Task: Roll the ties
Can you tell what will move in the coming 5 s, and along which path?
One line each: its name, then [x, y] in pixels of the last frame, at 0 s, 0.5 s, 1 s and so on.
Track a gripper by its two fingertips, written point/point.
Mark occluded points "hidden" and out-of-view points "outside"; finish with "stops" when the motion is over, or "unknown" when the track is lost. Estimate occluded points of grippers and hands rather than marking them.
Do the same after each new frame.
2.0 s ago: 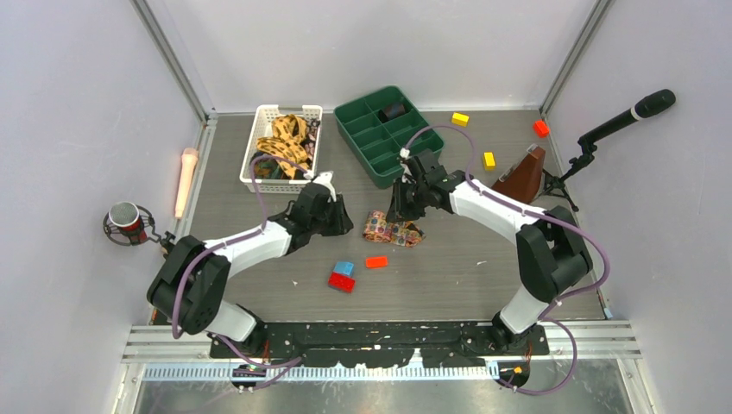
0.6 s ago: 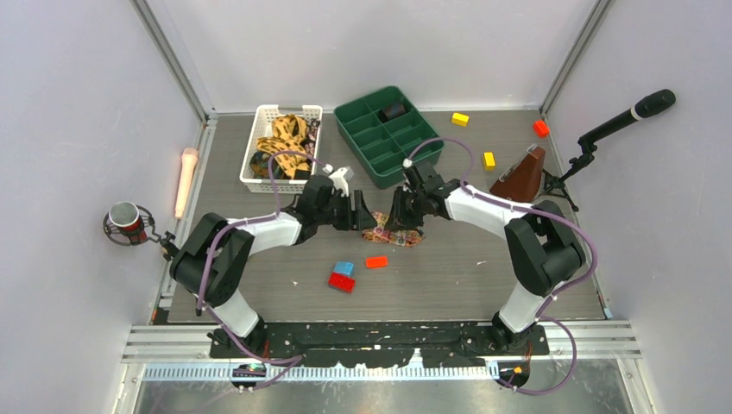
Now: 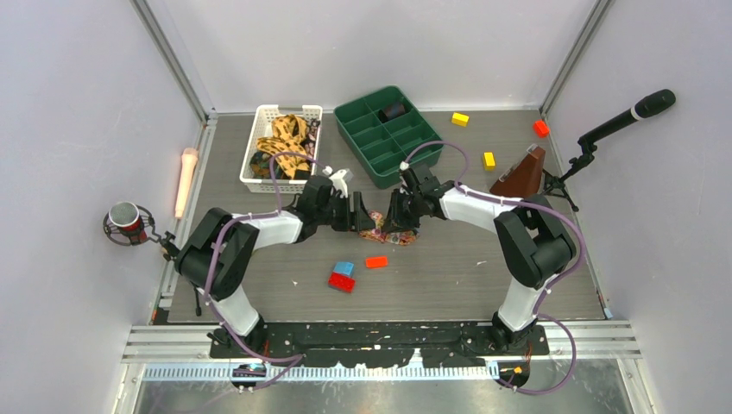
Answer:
patterned multicolour tie: [388, 230] [388, 230] [386, 227] [379, 218] [377, 209] hidden hidden hidden hidden [387, 202] [387, 202]
robot's left gripper: [360, 224]/[375, 224] [366, 226]/[380, 226] [369, 225]/[377, 225] [359, 213]/[369, 214] [356, 202]/[367, 204] [362, 196]/[373, 200] [363, 194]/[381, 202] [367, 195]/[384, 204] [373, 193]/[391, 201] [378, 196]/[395, 204] [384, 196]/[403, 204]
robot's right gripper: [383, 230]/[387, 231] [383, 230]/[387, 231] [387, 230]/[393, 231] [406, 226]/[413, 227] [413, 235]/[420, 236] [417, 235]/[424, 237] [425, 235]/[432, 237] [433, 235]/[442, 237] stops

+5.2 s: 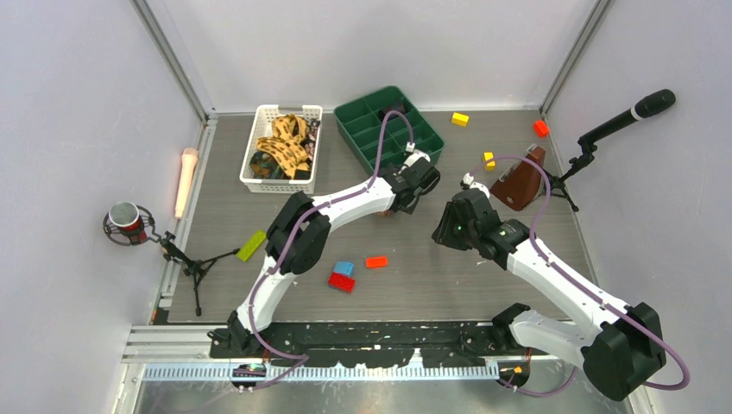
robot's left gripper: [384, 196]/[403, 204] [384, 189]/[405, 197] [341, 187]/[364, 189] [343, 187]/[364, 187] [349, 190]/[369, 189] [356, 198]/[374, 197] [355, 202]/[373, 201] [353, 199]/[370, 198] [352, 206]/[360, 205] [357, 223]/[358, 223] [360, 224]/[361, 224]
robot's right gripper: [434, 236]/[443, 238] [434, 232]/[445, 235] [402, 215]/[423, 223] [385, 194]/[405, 202] [381, 191]/[402, 198] [383, 195]/[397, 199] [382, 199]/[395, 205] [380, 200]/[396, 208] [392, 191]/[403, 195] [401, 193]/[401, 193] [394, 190]/[394, 190]

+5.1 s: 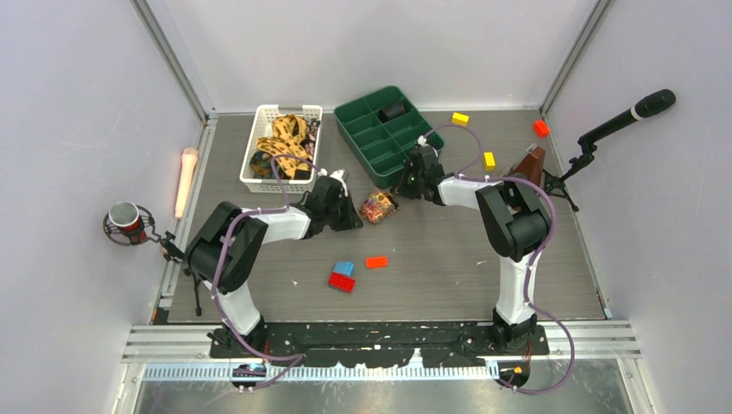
patterned multicolour tie: [377, 207] [376, 208] [375, 209] [375, 211] [374, 213] [374, 213] [374, 213] [373, 217] [371, 223] [372, 227] [373, 229]
robot's left gripper: [361, 223]/[362, 223] [363, 220]/[364, 219] [364, 218]/[365, 218] [364, 218]/[365, 218] [359, 221]/[360, 220] [346, 193]/[347, 193] [339, 189]/[340, 189] [331, 194]/[332, 194] [324, 192]/[325, 192] stops
robot's right gripper: [392, 191]/[392, 191] [387, 198]/[387, 198] [385, 204]/[386, 204] [384, 208]/[384, 209] [404, 203]/[408, 205] [407, 211]/[410, 212] [389, 196]/[390, 197] [371, 202]/[372, 202] [362, 209]/[362, 209] [358, 217]/[359, 217] [357, 202]/[362, 203]

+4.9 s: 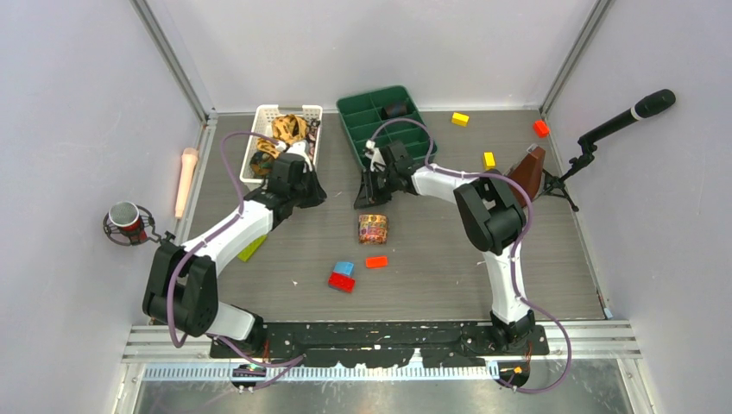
patterned multicolour tie: [373, 229] [373, 229] [373, 229] [368, 230] [364, 230] [360, 231] stops
robot's left gripper: [324, 195]/[324, 195] [331, 195]/[331, 195] [337, 199]/[338, 199] [340, 206]/[341, 206] [340, 209]/[341, 208] [335, 223]/[346, 219] [339, 231]/[352, 226] stops
robot's right gripper: [356, 206]/[361, 206] [374, 192]/[389, 194] [381, 217]/[393, 223] [375, 221]/[380, 224] [373, 220]/[381, 224] [371, 219]/[381, 224] [370, 226]/[376, 229] [366, 222]/[374, 226] [362, 222]/[380, 229] stops

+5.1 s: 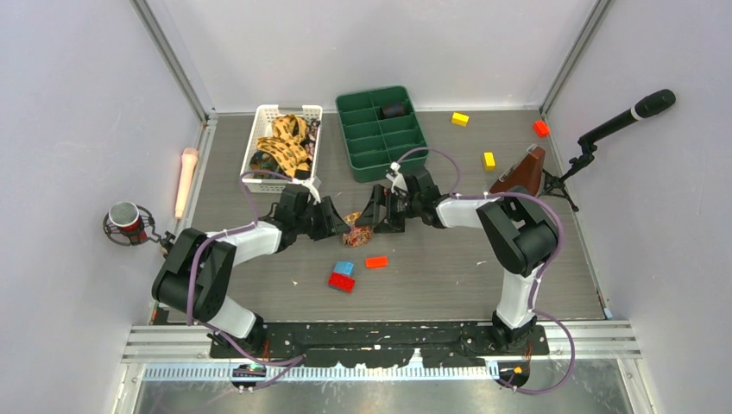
patterned multicolour tie: [357, 231] [357, 230] [356, 230] [356, 230] [366, 225] [394, 211] [408, 210] [418, 210] [422, 209] [417, 207] [400, 207]
green compartment tray: [382, 133] [382, 133] [382, 133] [382, 133] [382, 133] [382, 133] [383, 134] [384, 136] [386, 157] [386, 189] [393, 215]
black rolled tie: [393, 111] [393, 111] [393, 111] [393, 111] [393, 111] [393, 111] [396, 113] [400, 115] [411, 140] [411, 164] hidden
robot's left gripper: [338, 231]/[348, 228] [339, 231]/[348, 228] [339, 231]/[348, 228] [337, 232]/[347, 228] [326, 217]/[343, 212] [337, 182]/[355, 177] [339, 156]/[359, 151] [345, 155]/[355, 152] [350, 160]/[353, 160] [343, 192]/[345, 192] [353, 202]/[355, 203]
robot's right gripper: [356, 225]/[374, 231] [352, 227]/[369, 232] [353, 229]/[365, 233] [355, 230]/[363, 233] [359, 227]/[367, 230] [394, 213]/[404, 216] [416, 213]/[428, 216] [421, 218]/[433, 220] [424, 213]/[436, 214] [421, 208]/[434, 207] [403, 209]/[414, 203]

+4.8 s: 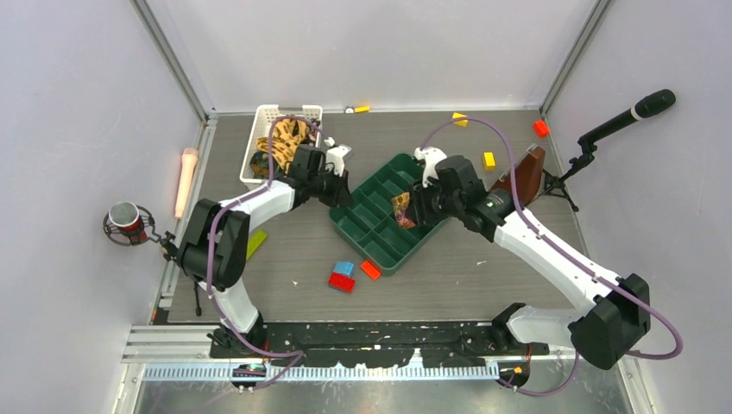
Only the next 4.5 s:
patterned multicolour tie: [404, 210] [391, 198] [387, 198] [386, 203] [385, 204] [386, 204] [388, 200] [393, 178] [394, 158] [395, 156]
green compartment tray: [392, 213] [396, 219] [397, 221] [397, 221] [397, 221] [397, 221] [398, 216] [405, 192] [406, 171] [406, 169]
black rolled tie: hidden [430, 216] [430, 216] [430, 216] [430, 216] [430, 216] [430, 216] hidden hidden [435, 159]
robot's left gripper: [351, 201]/[353, 202] [354, 203]/[356, 204] [354, 203]/[356, 204] [354, 203]/[356, 204] [354, 203]/[356, 204] [355, 202]/[356, 203] [355, 202]/[357, 203] [360, 188]/[362, 189] [349, 147]/[371, 151] [321, 156]/[349, 157]
robot's right gripper: [408, 214]/[420, 209] [393, 197]/[403, 189] [390, 200]/[399, 191] [385, 205]/[393, 197] [385, 212]/[393, 203] [382, 213]/[395, 198] [380, 199]/[395, 183] [397, 199]/[418, 186] [415, 196]/[447, 186] [414, 193]/[446, 193]

